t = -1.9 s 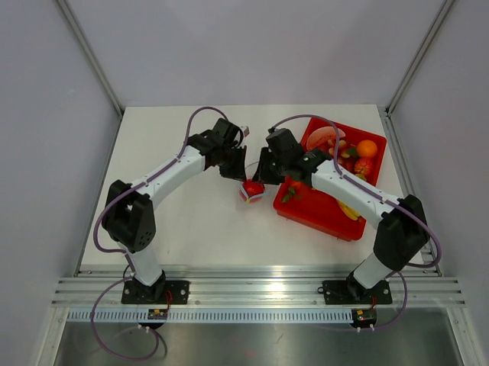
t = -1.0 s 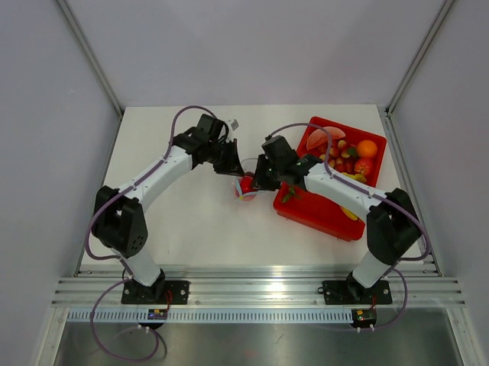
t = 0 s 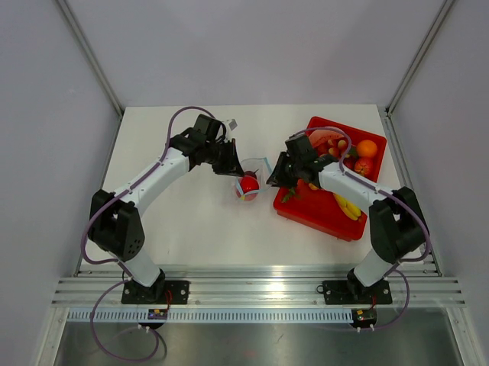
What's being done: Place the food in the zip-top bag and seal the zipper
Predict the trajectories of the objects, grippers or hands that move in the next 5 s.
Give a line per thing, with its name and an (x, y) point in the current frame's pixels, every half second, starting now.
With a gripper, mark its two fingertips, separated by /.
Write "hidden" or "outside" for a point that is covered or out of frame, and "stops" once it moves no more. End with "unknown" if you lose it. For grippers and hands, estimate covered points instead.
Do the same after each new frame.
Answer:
clear zip-top bag with blue zipper: (251, 180) (252, 176) (250, 173) (249, 171) (248, 170) (248, 173) stops
robot's left gripper: (243, 174)/(243, 174) (236, 174)/(236, 174) (233, 173)/(233, 173) (236, 169)/(236, 169) (237, 173)/(237, 173) stops
robot's right gripper: (268, 182)/(272, 184) (270, 175)/(270, 175) (267, 171)/(267, 171) (264, 171)/(264, 171) (265, 167)/(281, 171) (332, 146)/(351, 157) (356, 157)/(369, 172) (359, 152)/(369, 168) (360, 160)/(367, 172) (365, 166)/(365, 166) (362, 157)/(370, 170)

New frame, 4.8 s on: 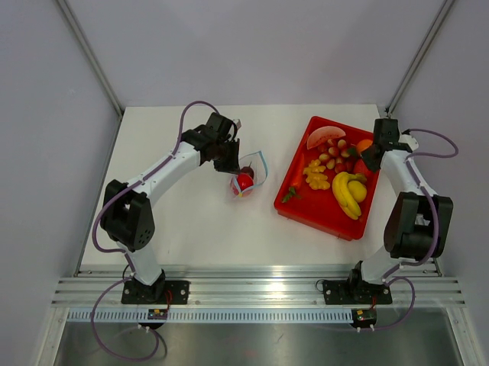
clear zip-top bag with blue zipper: (248, 176) (248, 177) (248, 177) (248, 177) (247, 178) (247, 178) (247, 180) (248, 183) stops
red-orange pomegranate: (364, 169) (364, 169) (364, 169) (364, 168) (358, 164) (342, 154) (320, 155) (286, 174) (262, 189) stops
robot's right gripper: (367, 162)/(368, 164) (358, 158)/(366, 176) (363, 155)/(367, 175) (364, 158)/(367, 177) (364, 159)/(366, 173) (358, 147)/(364, 160) (297, 142)/(309, 149) (255, 163)/(261, 164) (258, 173)/(264, 175) (273, 163)/(281, 167) (284, 180)/(290, 183)

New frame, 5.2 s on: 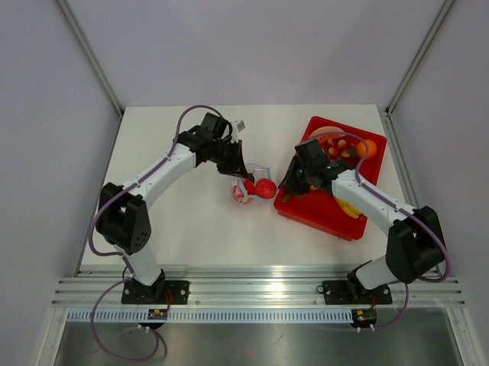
clear zip-top bag with blue zipper: (249, 185) (248, 184) (244, 183) (246, 184) (253, 181) (262, 177) (266, 178) (269, 177) stops
red apple: (243, 191) (242, 190) (237, 189) (241, 189) (248, 188) (256, 184) (261, 185) (264, 185) (266, 184) (263, 182) (262, 183)
dark purple fruit with stem: (248, 179) (246, 179) (237, 179) (237, 179) (248, 177) (261, 172) (267, 171) (270, 171) (273, 170) (270, 170) (269, 170)
red-orange pomegranate: (265, 188) (264, 186) (259, 182) (263, 183) (271, 182) (280, 181) (285, 183) (288, 180) (302, 177) (312, 186) (307, 197)
robot's left gripper: (247, 176)/(247, 176) (248, 175)/(248, 175) (250, 174)/(250, 174) (257, 175)/(257, 175) (259, 174)/(259, 174) (266, 167)/(266, 167) (269, 168)/(269, 168) (269, 168)/(269, 168) (266, 169)/(266, 169) (263, 167)/(263, 167) (262, 168)/(262, 168)
robot's right gripper: (280, 187)/(285, 189) (277, 193)/(281, 195) (269, 185)/(274, 187) (271, 183)/(276, 185) (275, 179)/(280, 181) (278, 172)/(299, 182) (278, 174)/(298, 183) (280, 177)/(295, 184) (299, 165)/(314, 173) (302, 184)/(322, 193) (291, 173)/(308, 182)

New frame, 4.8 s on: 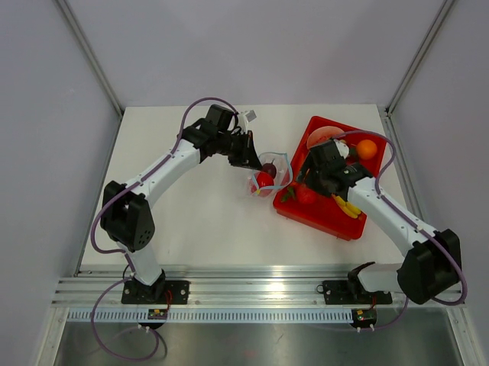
clear zip-top bag with blue zipper: (269, 175) (269, 175) (262, 179) (250, 178) (255, 179) (255, 181) (255, 183) (257, 184) (255, 182) stops
red apple: (262, 183) (261, 183) (262, 188) (241, 188) (253, 190) (254, 192) (251, 193) (251, 193) (254, 190) stops
dark purple fruit with stem: (269, 170) (268, 171) (271, 177) (245, 172) (259, 174) (258, 177) (255, 178) (255, 178) (260, 175) stops
robot's left gripper: (262, 168)/(262, 168) (262, 167)/(262, 167) (252, 181)/(252, 181) (241, 174)/(241, 174) (241, 178)/(241, 178) (246, 178)/(246, 178) (250, 179)/(250, 179) (250, 180)/(250, 180) (241, 179)/(252, 179) (254, 163)/(254, 163) (260, 181)/(260, 181)
robot's right gripper: (297, 179)/(314, 188) (286, 174)/(293, 178) (270, 165)/(270, 165) (273, 178)/(273, 178) (278, 175)/(278, 175) (275, 176)/(276, 177) (272, 170)/(279, 171) (275, 164)/(280, 165) (272, 162)/(272, 162) stops

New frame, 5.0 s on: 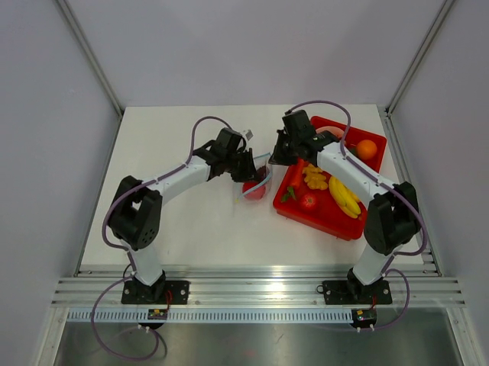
clear zip-top bag with blue zipper: (253, 181) (250, 179) (251, 177) (249, 178) (245, 178) (246, 182) (252, 184) (253, 184) (251, 181) (242, 178) (238, 178)
red apple: (254, 189) (248, 188) (246, 185) (245, 187) (238, 188) (239, 196) (252, 196) (253, 197) (249, 195) (237, 192) (232, 192)
dark purple fruit with stem: (261, 174) (260, 173) (263, 175) (258, 175) hidden hidden (258, 178) (258, 178) (251, 177) (240, 174) (234, 174)
robot's left gripper: (260, 181)/(260, 181) (262, 186)/(262, 186) (262, 189)/(262, 189) (260, 188)/(260, 188) (256, 185)/(256, 185) (257, 186)/(262, 188) (252, 173)/(254, 174) (232, 176)/(242, 177) (237, 182)/(237, 182) (231, 174)/(231, 174) (228, 174)/(228, 174)
robot's right gripper: (271, 162)/(271, 162) (268, 164)/(268, 164) (265, 163)/(265, 163) (268, 167)/(268, 167) (269, 165)/(269, 165) (266, 162)/(266, 162) (264, 161)/(264, 161) (263, 162)/(263, 162) (264, 159)/(264, 159) (276, 151)/(298, 156) (296, 192)/(319, 199)

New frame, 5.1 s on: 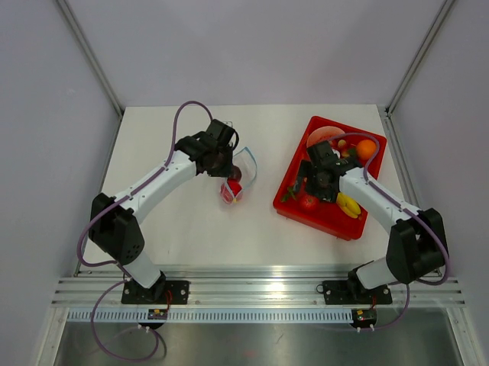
clear zip-top bag with blue zipper: (238, 178) (238, 178) (242, 175) (244, 175) (244, 179) (242, 180) (232, 184) (228, 186) (226, 186) (223, 188) (234, 187)
red apple: (231, 192) (231, 192) (235, 188) (238, 188) (239, 190) (235, 193) (229, 200) (226, 202) (227, 202) (228, 202) (242, 196)
dark purple fruit with stem: (234, 174) (235, 174) (237, 171) (240, 172) (240, 173) (239, 172) hidden hidden hidden (211, 193) (222, 194)
red-orange pomegranate: (308, 201) (306, 200) (311, 180) (259, 159) (249, 174) (250, 182) (238, 183) (234, 184) (231, 183) (225, 182) (232, 181)
robot's left gripper: (228, 174)/(228, 174) (229, 175)/(229, 175) (232, 172)/(232, 172) (235, 172)/(235, 172) (238, 172)/(238, 172) (237, 173)/(237, 173) (226, 179)/(226, 179) (220, 179)/(220, 179) (220, 178)/(220, 178) (202, 183)/(220, 167) (212, 155)/(232, 161)
robot's right gripper: (296, 193)/(319, 200) (302, 198)/(314, 202) (309, 180)/(322, 185) (258, 158)/(271, 160) (241, 167)/(263, 169) (260, 182)/(276, 183) (255, 204)/(269, 201) (241, 196)/(255, 190) (237, 193)/(241, 192) (240, 189)/(240, 189) (251, 182)/(251, 182)

